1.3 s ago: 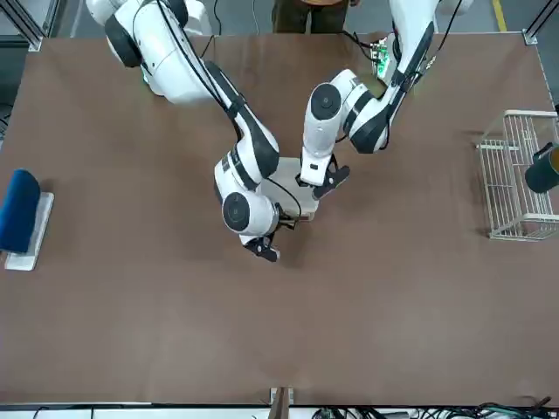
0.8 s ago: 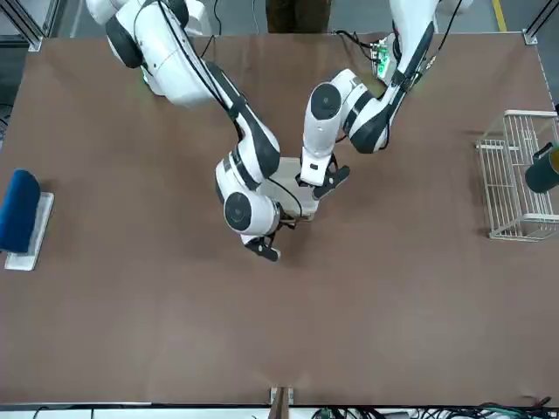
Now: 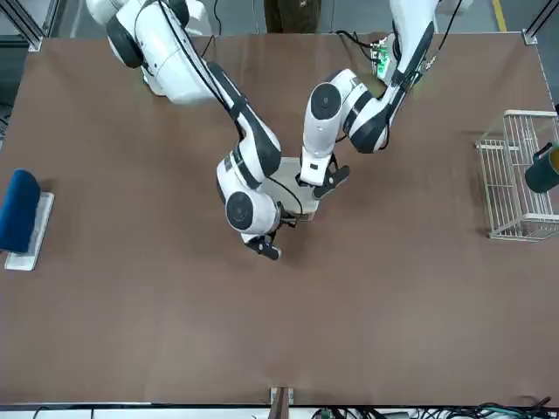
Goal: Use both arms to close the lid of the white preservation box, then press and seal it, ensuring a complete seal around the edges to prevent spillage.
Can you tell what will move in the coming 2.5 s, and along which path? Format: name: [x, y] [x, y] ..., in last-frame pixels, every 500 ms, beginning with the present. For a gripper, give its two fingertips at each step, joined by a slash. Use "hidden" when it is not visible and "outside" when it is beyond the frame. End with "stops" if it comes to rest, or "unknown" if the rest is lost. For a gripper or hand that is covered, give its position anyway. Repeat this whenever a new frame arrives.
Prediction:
left gripper: [296, 226]/[298, 219] [285, 232]/[287, 225] [252, 245]/[256, 237] [185, 224]/[189, 216] [118, 203]/[121, 196] [51, 182]/[54, 175]
right gripper: [300, 185]/[297, 179] [307, 193]/[304, 186] [325, 184]/[321, 177] [367, 173]/[363, 165] [408, 161]/[405, 153] [450, 149]/[447, 141]

